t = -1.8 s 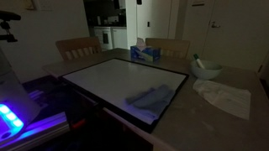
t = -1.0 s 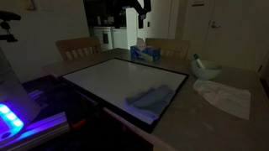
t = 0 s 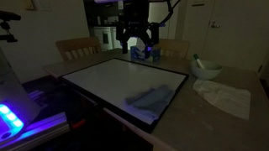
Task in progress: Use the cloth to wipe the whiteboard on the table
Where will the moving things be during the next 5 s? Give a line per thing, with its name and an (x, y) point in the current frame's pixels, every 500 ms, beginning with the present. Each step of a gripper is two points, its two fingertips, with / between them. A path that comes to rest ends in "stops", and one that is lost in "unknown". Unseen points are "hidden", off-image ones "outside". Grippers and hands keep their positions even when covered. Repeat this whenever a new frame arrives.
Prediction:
blue cloth: (151, 101) (151, 101) (151, 101) (151, 101) (151, 101) (150, 102) (150, 102) (150, 102) (152, 102) (155, 100) (160, 97)
gripper: (147, 58)/(127, 54) (151, 72)/(130, 67) (157, 84)/(134, 78) (155, 96)/(134, 87) (158, 101)/(136, 91) (156, 106)/(135, 97) (152, 107)/(142, 103) (148, 107)/(146, 106) (151, 106)/(149, 105) (154, 104)/(152, 103) (159, 101)/(157, 100)

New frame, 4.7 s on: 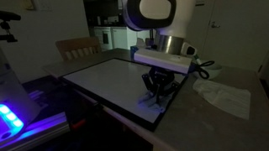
blue cloth: (157, 99) (162, 95) (166, 92) (170, 88) (174, 85) (176, 81) (176, 80) (174, 78) (170, 77) (165, 76) (161, 76)
gripper: (157, 103)/(154, 102) (162, 99)/(160, 98) (167, 95)/(165, 94) (171, 92)/(169, 92) (175, 88)/(173, 87) (178, 83)/(176, 83) (178, 83)/(176, 82) (175, 80)/(173, 79) (171, 76)/(170, 76) (167, 76)/(166, 76) (161, 79)/(159, 78)

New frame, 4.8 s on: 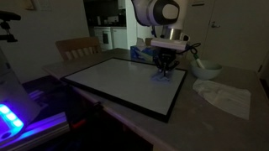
blue cloth: (163, 75) (158, 78) (155, 80) (152, 83) (143, 87) (135, 92) (132, 92) (132, 89) (137, 86) (141, 82) (145, 80)
gripper: (164, 77)/(162, 77) (157, 81)/(156, 81) (157, 81)/(156, 81) (155, 85)/(153, 85) (145, 93)/(143, 93) (136, 97)/(135, 97) (130, 93)/(128, 93) (132, 92)/(131, 92) (137, 88)/(136, 87) (143, 84)/(141, 83) (146, 82)/(144, 82)

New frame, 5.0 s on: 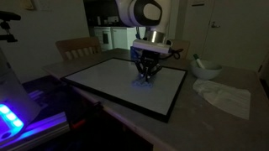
blue cloth: (145, 80) (149, 77) (152, 75) (154, 72) (154, 71) (153, 69) (150, 69) (147, 68) (141, 69) (138, 71) (135, 72)
gripper: (146, 82)/(144, 82) (150, 80)/(148, 79) (154, 77)/(152, 77) (155, 75)/(154, 75) (156, 74)/(154, 73) (154, 72)/(153, 71) (152, 71)/(151, 71) (148, 70)/(147, 69) (143, 70)/(142, 70) (139, 71)/(138, 70) (136, 74)/(135, 73)

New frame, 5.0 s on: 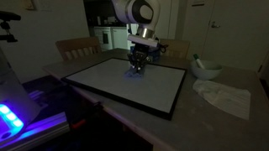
blue cloth: (135, 72) (130, 77) (123, 81) (113, 83) (104, 82) (97, 80) (99, 80) (103, 80) (111, 78) (114, 77) (119, 75)
gripper: (136, 74)/(135, 73) (131, 78)/(129, 78) (125, 82)/(124, 81) (114, 83)/(112, 82) (106, 82)/(104, 81) (101, 81)/(99, 80) (102, 81)/(100, 80) (104, 80)/(103, 79) (110, 80)/(109, 80) (114, 79)/(113, 79) (119, 78)/(118, 77)

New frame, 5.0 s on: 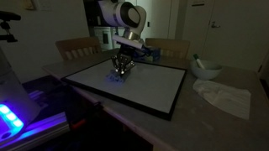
blue cloth: (119, 75) (121, 74) (124, 73) (125, 71) (127, 69) (128, 69) (129, 68) (130, 67) (132, 65) (131, 64) (128, 63)
gripper: (119, 78)/(118, 77) (122, 76)/(120, 75) (125, 74)/(123, 74) (126, 73)/(125, 73) (128, 72)/(126, 72) (128, 71)/(127, 71) (128, 71)/(127, 71) (130, 69)/(129, 69) (133, 67)/(132, 67) (131, 65)/(130, 65) (128, 65)/(127, 65)

